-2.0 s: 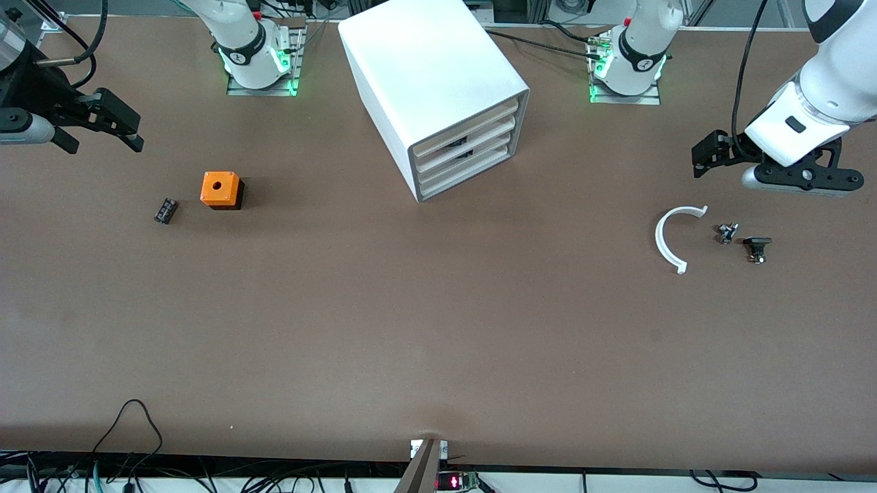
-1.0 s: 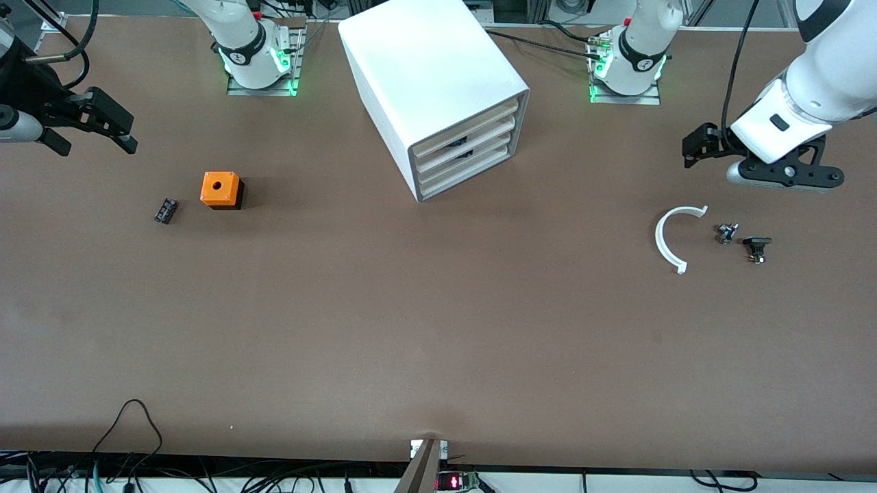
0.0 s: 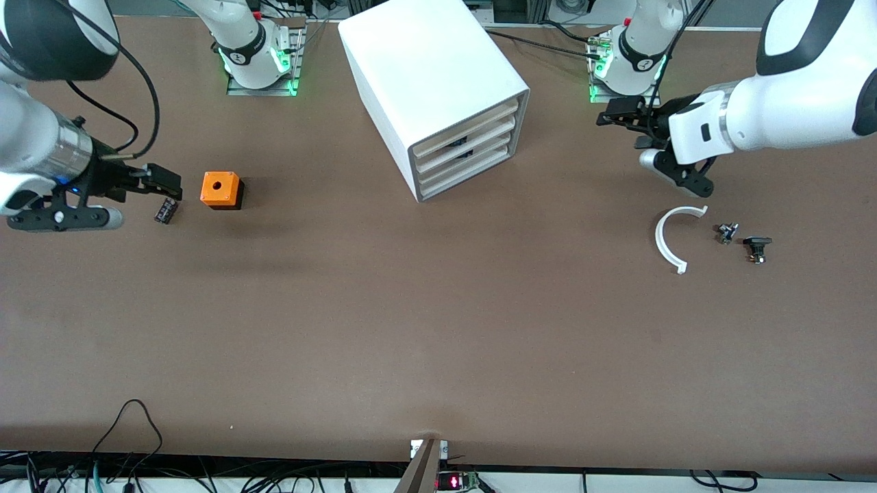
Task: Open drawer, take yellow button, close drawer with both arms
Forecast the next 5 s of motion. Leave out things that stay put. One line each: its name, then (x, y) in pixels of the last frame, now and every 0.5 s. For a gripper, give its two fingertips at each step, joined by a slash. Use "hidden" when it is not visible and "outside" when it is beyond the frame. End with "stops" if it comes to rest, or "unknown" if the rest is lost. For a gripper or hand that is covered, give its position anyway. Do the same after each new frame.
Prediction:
white top drawer: (443, 85) (443, 85) (443, 85) (443, 85) (443, 85) (444, 88) (452, 102) (466, 124) (480, 147) (488, 160) (488, 160)
robot's left gripper: (599, 120)/(633, 142) (547, 136)/(566, 161) (510, 127)/(519, 149) (492, 126)/(495, 139) (481, 116)/(484, 128) (478, 118)/(479, 121) (496, 141)/(496, 144) (520, 183)/(520, 186) (520, 185)/(521, 189) (554, 189)/(559, 205) (587, 189)/(604, 208)
robot's right gripper: (126, 197)/(178, 196) (162, 214)/(210, 215) (204, 213)/(248, 223) (226, 224)/(269, 232) (272, 217)/(315, 231) (299, 220)/(339, 240) (329, 222)/(366, 247) (379, 211)/(411, 241) (440, 190)/(468, 222) (475, 162)/(501, 193) (478, 164)/(502, 195)

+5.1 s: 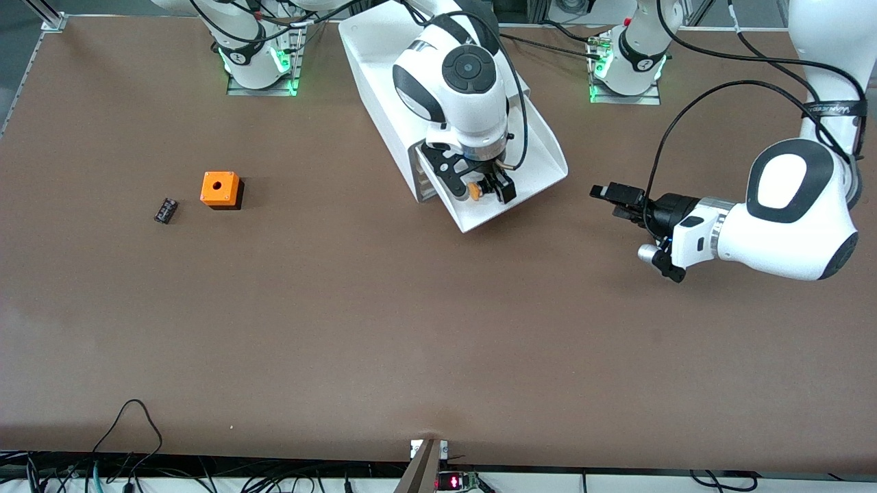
white top drawer: (488, 160) (488, 160) (488, 160) (488, 160) (488, 160) (488, 160) (481, 149) (466, 125) (454, 106) (448, 95) (445, 90)
yellow button with black body: (486, 185) (488, 186) (442, 204) (396, 222) (325, 253) (262, 282) (229, 300) stops
robot's left gripper: (591, 191)/(612, 209) (607, 189)/(647, 206) (651, 199)/(701, 215) (647, 217)/(698, 221) (569, 247)/(611, 238) (518, 230)/(555, 216) (498, 213)/(535, 200) (478, 188)/(515, 177) (472, 169)/(509, 159) (464, 156)/(501, 147) (462, 154)/(500, 145)
robot's right gripper: (478, 166)/(502, 197) (486, 174)/(499, 189) (488, 169)/(499, 183) (427, 195)/(441, 207) (322, 236)/(340, 244) (247, 270)/(265, 272) (221, 293)/(238, 292) (219, 294)/(235, 294) (216, 294)/(234, 294) (196, 301)/(234, 301) (166, 289)/(209, 288)

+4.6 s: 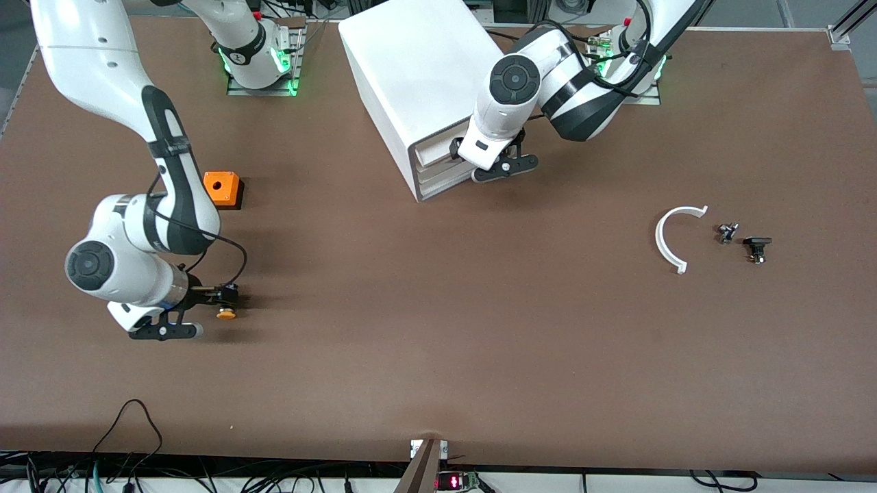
robot's left gripper: (464, 156)/(501, 147) (462, 153)/(499, 144) (461, 152)/(499, 144) (459, 150)/(496, 140) (457, 148)/(494, 138) (482, 162)/(523, 154) (563, 182)/(610, 182) (660, 190)/(713, 197) (715, 193)/(771, 200) (713, 185)/(768, 192) (712, 178)/(767, 185)
robot's right gripper: (191, 302)/(230, 301) (158, 284)/(202, 283) (124, 240)/(172, 239) (92, 188)/(145, 188) (89, 174)/(144, 174) (88, 170)/(143, 170) (86, 171)/(142, 171) (78, 171)/(135, 171) stops

